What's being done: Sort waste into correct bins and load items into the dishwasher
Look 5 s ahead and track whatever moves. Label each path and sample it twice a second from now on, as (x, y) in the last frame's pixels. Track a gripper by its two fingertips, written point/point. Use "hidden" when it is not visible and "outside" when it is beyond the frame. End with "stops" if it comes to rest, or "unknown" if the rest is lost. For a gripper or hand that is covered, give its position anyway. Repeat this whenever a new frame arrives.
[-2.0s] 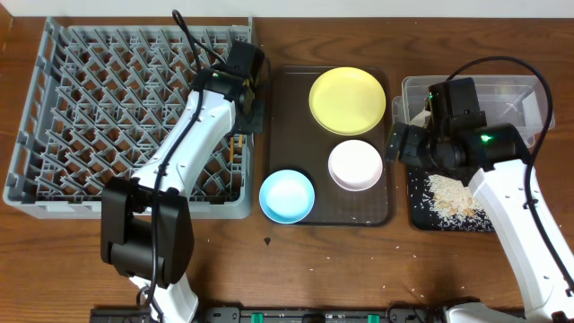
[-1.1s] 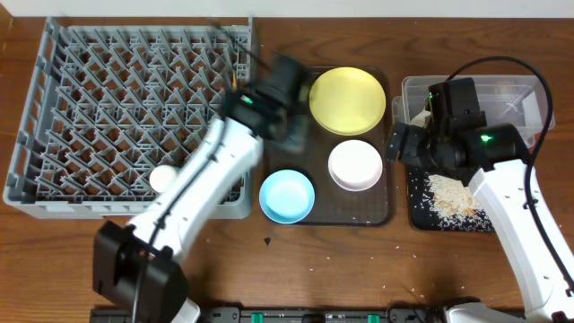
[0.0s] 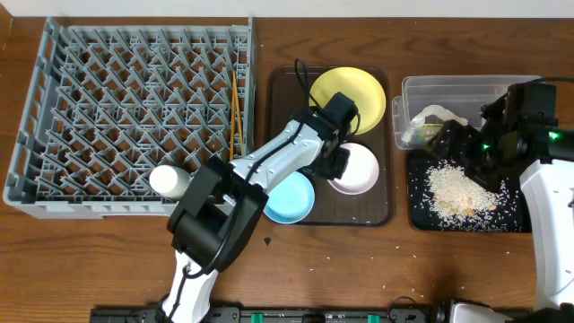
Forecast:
pale pink bowl: (352, 168) (292, 130) (231, 99) (185, 98) (199, 110) (210, 115) (217, 122) stops
light blue bowl: (287, 196) (287, 196) (287, 196) (287, 196) (287, 196) (287, 196) (287, 196) (287, 196) (291, 195) (298, 195) (300, 195)
robot's left gripper: (327, 170)/(333, 172) (320, 145)/(321, 145) (178, 90)/(180, 90) (169, 94)/(170, 94) (189, 97)/(190, 97) (193, 108)/(205, 114) (209, 115)/(230, 125) (244, 139)/(269, 143) (283, 185)/(288, 186) (324, 188)/(331, 190) (265, 182)/(282, 184)

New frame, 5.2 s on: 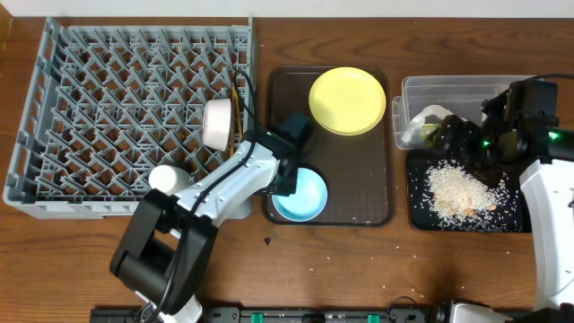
light blue bowl: (300, 195) (312, 196) (284, 172) (194, 111) (166, 103) (142, 108) (142, 110) (160, 116) (173, 124) (181, 125) (181, 125)
robot's left gripper: (265, 185)/(279, 187) (298, 194)/(302, 195) (275, 156)/(277, 156) (169, 103)/(171, 103) (155, 97)/(156, 98) (126, 104)/(127, 104) (126, 114)/(127, 114) (148, 113)/(152, 113) (164, 110)/(186, 112) (251, 101)/(281, 100) (306, 114)/(329, 115)

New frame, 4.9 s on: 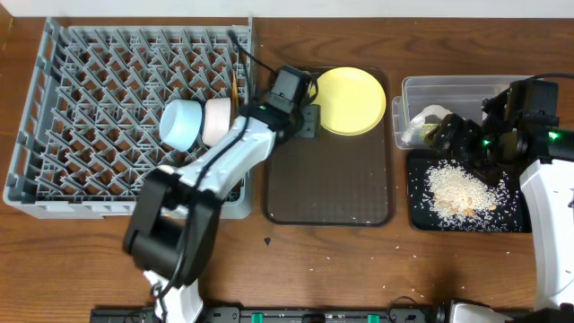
yellow plate: (347, 100) (339, 110) (328, 127) (332, 129) (353, 138) (364, 144) (363, 148) (364, 149) (366, 149) (370, 148) (330, 96)
robot's left gripper: (295, 117)/(320, 118) (325, 129)/(342, 131) (301, 144)/(325, 145) (288, 150)/(308, 145) (317, 147)/(330, 144) (328, 148)/(329, 148) (311, 107)/(312, 107) (316, 148)/(332, 145) (327, 153)/(339, 150) (333, 152)/(334, 152) (291, 108)/(292, 108)

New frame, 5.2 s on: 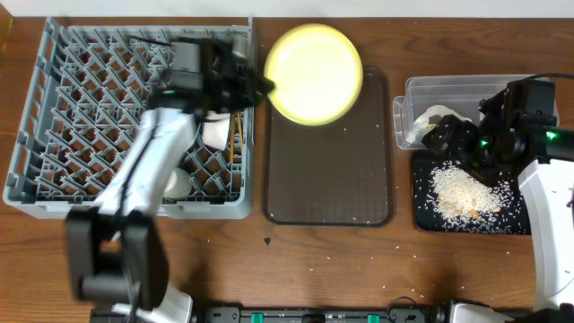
yellow plate: (313, 74) (183, 71) (113, 93) (92, 111) (106, 117) (124, 123) (123, 123) (123, 123) (123, 122) (126, 118) (115, 113)
robot's left gripper: (264, 82)/(265, 82) (124, 101)/(125, 100) (67, 123)/(68, 122) (49, 135)/(51, 134) (62, 133)/(64, 132) (65, 133)/(73, 129) (74, 165)/(92, 137) (103, 165)/(113, 142) (104, 156)/(112, 137) (115, 158)/(118, 147) (104, 152)/(105, 150)

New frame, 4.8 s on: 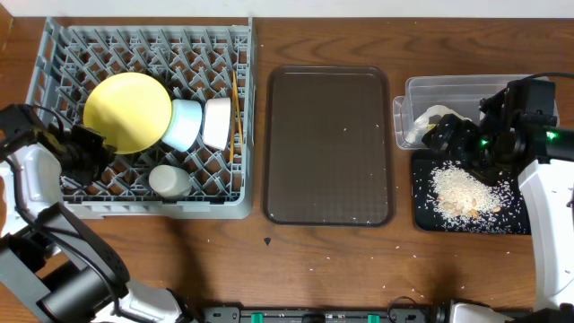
yellow plate: (127, 113) (91, 113) (108, 116) (113, 107) (118, 111) (109, 114) (100, 145) (102, 137) (102, 137) (102, 134) (99, 127)
robot's left gripper: (113, 152)/(114, 150) (68, 155)/(69, 154) (70, 145)/(72, 144) (72, 133)/(73, 132) (80, 129)/(81, 128) (67, 129)/(69, 128) (60, 122)/(63, 121) (67, 178)/(82, 153) (83, 182)/(91, 156) (80, 182)/(87, 159) (84, 166)/(84, 165)

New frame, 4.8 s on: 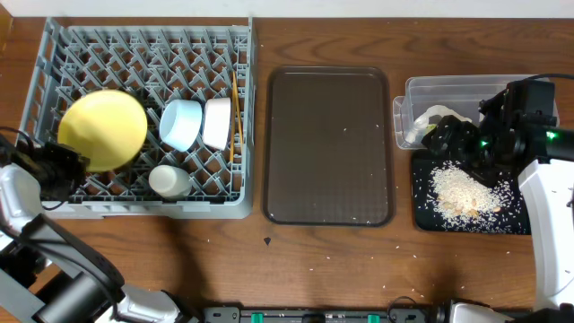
yellow plate: (102, 130) (93, 123) (84, 116) (98, 119) (116, 123) (123, 127) stops
robot's left gripper: (87, 166)/(88, 162) (50, 168)/(51, 167) (42, 139)/(43, 138) (49, 136)/(51, 135) (77, 120)/(95, 117) (79, 120)/(127, 106) (136, 150)/(188, 143) (132, 151)/(185, 143) (145, 182)/(190, 174) (157, 187)/(201, 180) (158, 188)/(201, 180)

